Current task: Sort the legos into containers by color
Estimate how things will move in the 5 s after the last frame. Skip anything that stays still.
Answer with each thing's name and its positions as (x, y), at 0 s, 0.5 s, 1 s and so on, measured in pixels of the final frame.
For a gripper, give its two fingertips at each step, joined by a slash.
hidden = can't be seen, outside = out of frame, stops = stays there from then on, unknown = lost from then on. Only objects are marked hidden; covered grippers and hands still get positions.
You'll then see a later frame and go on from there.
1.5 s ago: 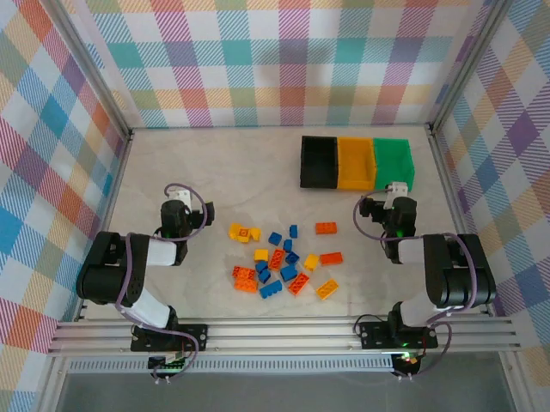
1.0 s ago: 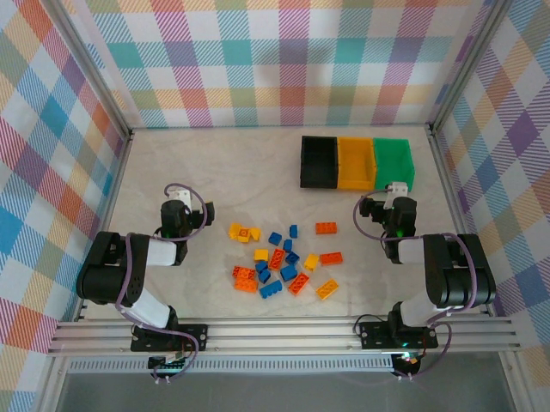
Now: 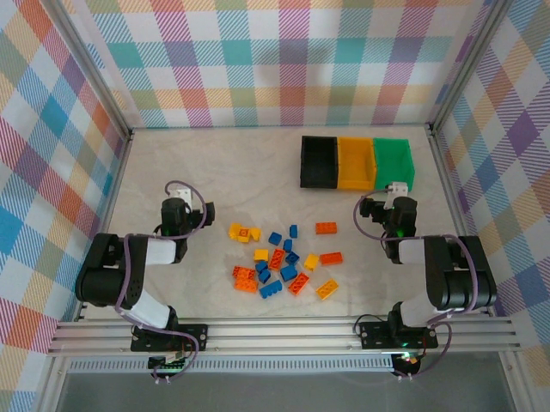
black bin: (319, 162) (319, 162) (319, 162) (319, 162) (312, 163) (290, 170) (262, 187) (250, 194) stops
yellow bin: (356, 163) (356, 163) (356, 163) (356, 163) (349, 165) (328, 174) (301, 188) (290, 194) stops
green bin: (394, 164) (394, 164) (394, 164) (394, 164) (387, 168) (366, 179) (341, 190) (330, 194) stops
robot's left gripper: (178, 205)/(206, 203) (168, 179)/(198, 175) (178, 170)/(198, 154) (190, 189)/(205, 171) (198, 196)/(212, 179) (204, 206)/(220, 190) (201, 217)/(218, 200) (200, 221)/(219, 203) (206, 223)/(225, 206) (212, 228)/(233, 214) (210, 231)/(232, 216)
robot's right gripper: (368, 196)/(397, 198) (382, 179)/(410, 190) (373, 162)/(397, 178) (367, 161)/(385, 172) (367, 164)/(374, 166) (331, 181)/(336, 182) (306, 192)/(311, 193) (301, 197)/(313, 198) (302, 200)/(325, 204) (315, 233)/(342, 236) (312, 228)/(338, 230)

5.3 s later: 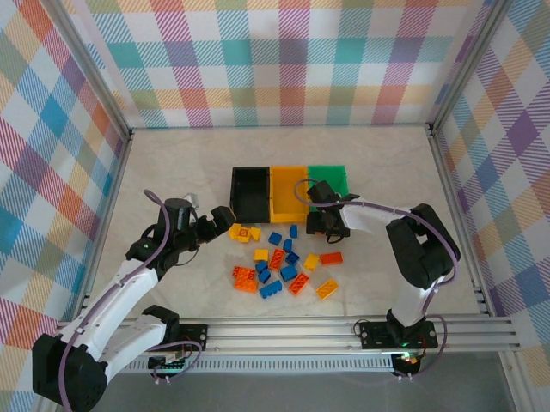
orange lego brick: (325, 228) hidden hidden hidden (325, 196) stops
yellow square lego brick: (261, 255) (261, 255) (261, 255) (261, 255) (261, 255) hidden hidden hidden (255, 195) hidden hidden
robot's left gripper: (209, 231)/(231, 216) (210, 230)/(231, 214) (206, 232)/(228, 217) (208, 236)/(231, 225) (232, 256)/(256, 256) (250, 251)/(269, 254) (254, 251)/(266, 253) (248, 206)/(261, 207) (242, 182)/(256, 183) (240, 171)/(272, 169) (215, 212)/(244, 207)
robot's right gripper: (314, 228)/(337, 229) (321, 236)/(338, 237) (317, 185)/(335, 187) (312, 179)/(337, 184) (315, 200)/(340, 205) (319, 200)/(345, 205) (321, 198)/(347, 203) (322, 202)/(348, 208) (326, 205)/(352, 212) (327, 224)/(353, 231) (324, 250)/(350, 256)

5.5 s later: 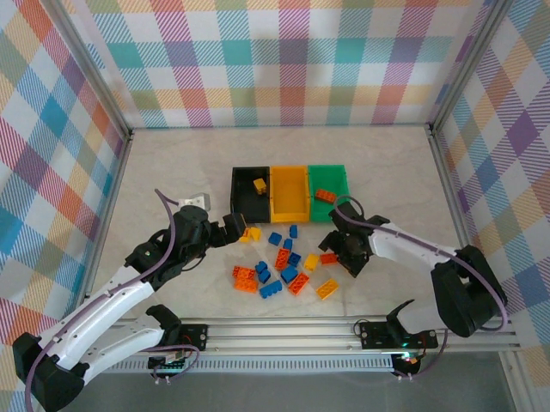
orange lego brick: (331, 258) (331, 258) (331, 258) (333, 245) (332, 213) (326, 185) stops
robot's left gripper: (211, 226)/(239, 219) (212, 231)/(240, 224) (213, 231)/(241, 225) (212, 231)/(240, 226) (213, 227)/(242, 224) (209, 231)/(238, 227) (217, 240)/(244, 238) (231, 241)/(250, 242) (237, 230)/(249, 231) (224, 244)/(232, 245) (214, 254)/(239, 255)
robot's right gripper: (325, 251)/(345, 268) (323, 250)/(340, 268) (323, 252)/(335, 265) (328, 253)/(336, 259) (330, 190)/(339, 194) (312, 173)/(335, 178) (312, 186)/(334, 194) (314, 193)/(335, 201) stops

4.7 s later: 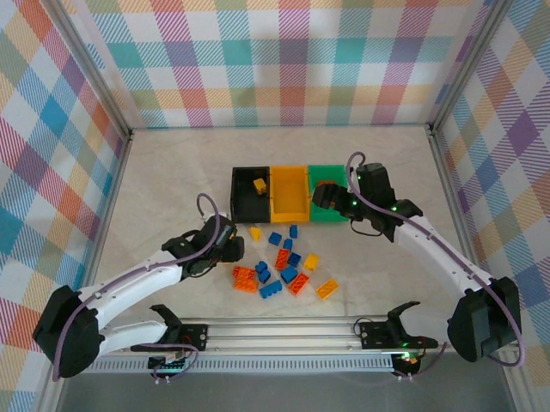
yellow square lego brick: hidden (221, 269) hidden hidden hidden hidden (246, 186) stops
small blue lego brick: (293, 231) (293, 231) (293, 231) (293, 231) (293, 231) (293, 231) hidden (293, 231) (295, 233) hidden (285, 198)
robot's left gripper: (215, 245)/(237, 245) (210, 256)/(237, 257) (214, 265)/(229, 265) (226, 242)/(239, 242) (242, 194)/(254, 194) (240, 181)/(266, 179) (221, 231)/(251, 228) (207, 239)/(236, 233) (206, 242)/(235, 236) (207, 241)/(237, 235) (206, 246)/(237, 241)
robot's right gripper: (315, 196)/(336, 203) (316, 195)/(337, 203) (317, 197)/(338, 205) (317, 197)/(339, 205) (320, 202)/(342, 211) (321, 212)/(343, 221) (296, 238)/(316, 242) (287, 224)/(302, 227) (297, 232)/(304, 233) (288, 195)/(294, 196) (273, 179)/(295, 182)

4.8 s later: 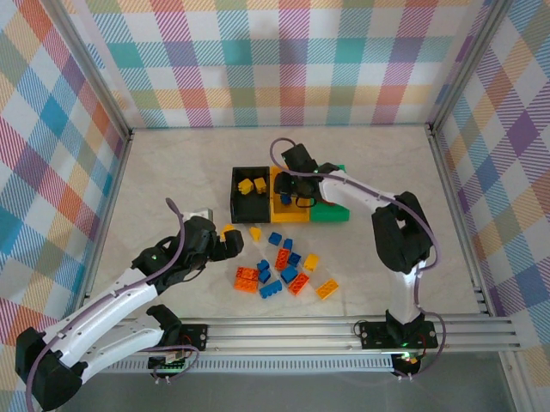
yellow lego brick: (229, 233) hidden hidden hidden hidden hidden (249, 198) stops
small blue lego brick: (285, 198) hidden hidden hidden (278, 188) stops
robot's left gripper: (207, 243)/(237, 237) (214, 243)/(240, 242) (217, 231)/(239, 232) (221, 230)/(237, 231) (222, 239)/(234, 239) (234, 205)/(247, 204) (238, 184)/(259, 183) (234, 195)/(266, 192) (217, 237)/(247, 231) (213, 237)/(243, 230) (205, 237)/(236, 230)
robot's right gripper: (279, 186)/(295, 188) (282, 183)/(305, 187) (288, 192)/(310, 197) (290, 194)/(313, 199) (292, 196)/(314, 201) (297, 204)/(319, 209) (303, 210)/(327, 216) (304, 242)/(328, 247) (302, 263)/(322, 267) (312, 262)/(324, 264) (286, 217)/(295, 217)

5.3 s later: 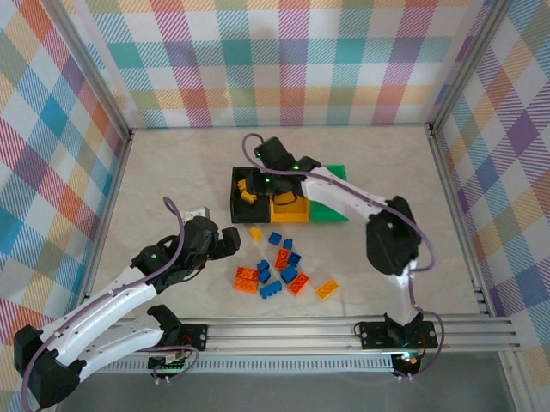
orange lego brick: (246, 285) (246, 285) hidden hidden hidden hidden hidden hidden (325, 197) (324, 207) hidden
robot's left gripper: (202, 241)/(233, 235) (216, 258)/(246, 256) (229, 281)/(256, 286) (219, 275)/(239, 275) (210, 275)/(240, 275) (219, 274)/(238, 275) (242, 236)/(261, 237) (304, 187)/(322, 189) (313, 176)/(339, 178) (275, 184)/(307, 184) (204, 243)/(235, 237)
robot's right gripper: (251, 186)/(260, 186) (238, 182)/(260, 181) (255, 188)/(278, 188) (266, 185)/(290, 187) (270, 187)/(294, 189) (275, 181)/(299, 184) (309, 198)/(333, 205) (332, 231)/(356, 240) (330, 232)/(354, 241) (305, 239)/(327, 243) (281, 236)/(296, 237)

